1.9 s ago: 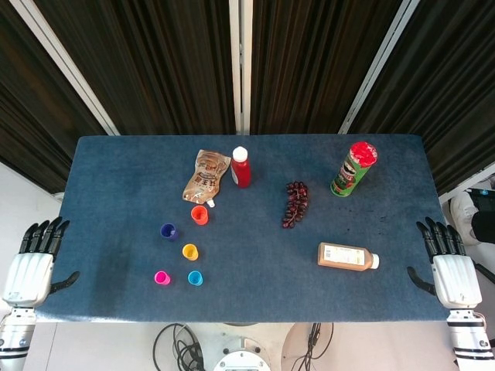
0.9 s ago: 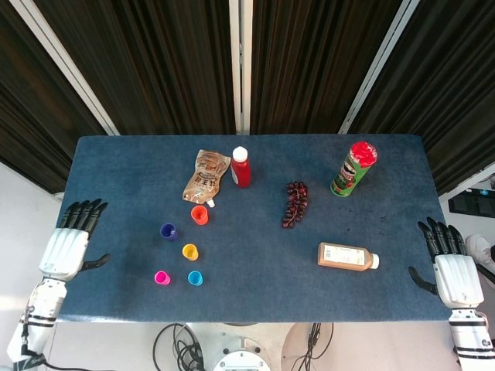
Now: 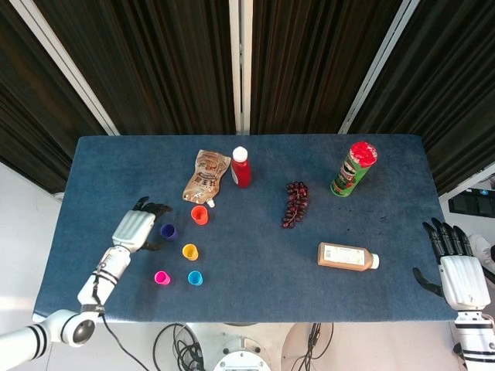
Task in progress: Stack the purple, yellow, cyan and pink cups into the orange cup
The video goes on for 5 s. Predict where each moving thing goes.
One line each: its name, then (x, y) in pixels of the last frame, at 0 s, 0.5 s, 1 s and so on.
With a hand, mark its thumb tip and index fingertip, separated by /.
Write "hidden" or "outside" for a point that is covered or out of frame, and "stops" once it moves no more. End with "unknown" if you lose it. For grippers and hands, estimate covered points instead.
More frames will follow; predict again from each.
purple cup: (169, 232) (169, 232) (171, 230) (184, 218) (197, 209) (198, 211) stops
left hand: (162, 245)/(171, 209) (167, 243)/(175, 220) (171, 240)/(176, 221) (184, 227)/(188, 208) (198, 217)/(202, 199) (201, 219)/(206, 196) (202, 222)/(210, 191) (194, 248)/(204, 220) (190, 260)/(202, 234) (190, 264)/(200, 241) (192, 258)/(198, 240)

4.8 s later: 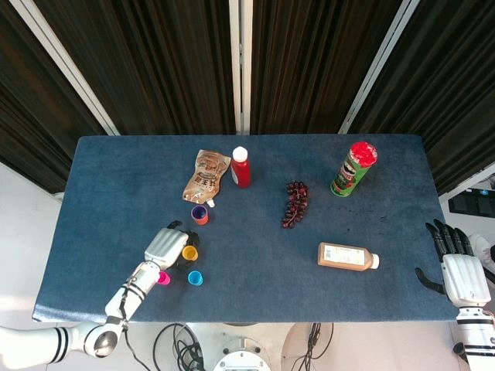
yellow cup: (190, 254) (191, 244) (195, 220) (198, 210) (198, 210) (199, 213) stops
left hand: (191, 262)/(197, 243) (193, 253)/(198, 235) (198, 228)/(201, 211) (201, 218)/(204, 202) (201, 219)/(204, 202) (199, 218)/(205, 190) (177, 238)/(184, 206) (179, 271)/(188, 238) (197, 284)/(207, 253) (196, 288)/(205, 263) (195, 291)/(204, 270)
right hand: (417, 268)/(426, 223) (418, 268)/(428, 223) (418, 268)/(428, 222) (419, 267)/(429, 221) (419, 266)/(429, 221) (420, 265)/(430, 220) (415, 261)/(425, 216) (409, 260)/(416, 214) (411, 263)/(419, 218) stops

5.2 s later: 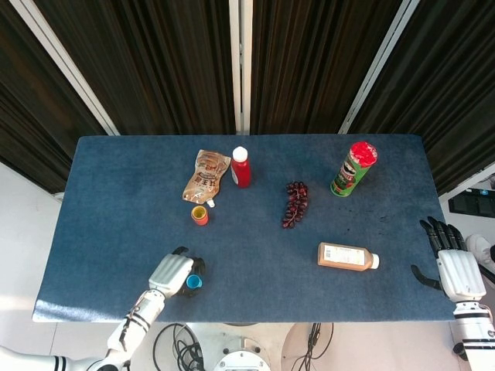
cyan cup: (194, 281) (196, 264) (198, 220) (194, 209) (199, 210) stops
left hand: (194, 292)/(203, 272) (197, 274)/(204, 255) (204, 226)/(206, 210) (202, 213)/(200, 200) (206, 215)/(206, 201) (193, 226)/(200, 191) (149, 270)/(158, 223) (150, 285)/(159, 247) (164, 292)/(172, 267) (164, 290)/(172, 269) (164, 290)/(169, 271)
right hand: (412, 266)/(421, 220) (415, 266)/(423, 220) (418, 267)/(428, 221) (421, 267)/(432, 222) (422, 267)/(432, 223) (422, 265)/(432, 220) (420, 261)/(430, 216) (417, 262)/(426, 216) (414, 263)/(422, 217) stops

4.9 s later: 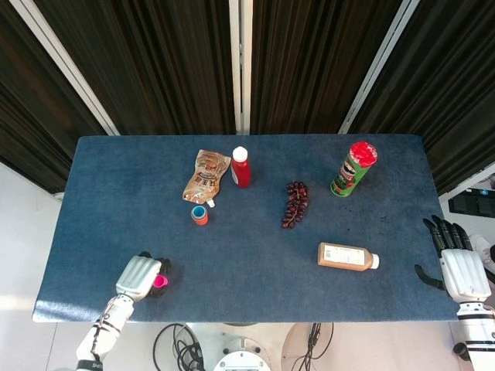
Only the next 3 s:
pink cup: (160, 281) (162, 277) (170, 239) (189, 203) (194, 205) (198, 207) (199, 209)
left hand: (163, 291)/(169, 271) (166, 285)/(170, 269) (175, 247)/(179, 230) (195, 210)/(196, 196) (200, 211)/(200, 198) (205, 213)/(205, 201) (205, 214)/(206, 202)

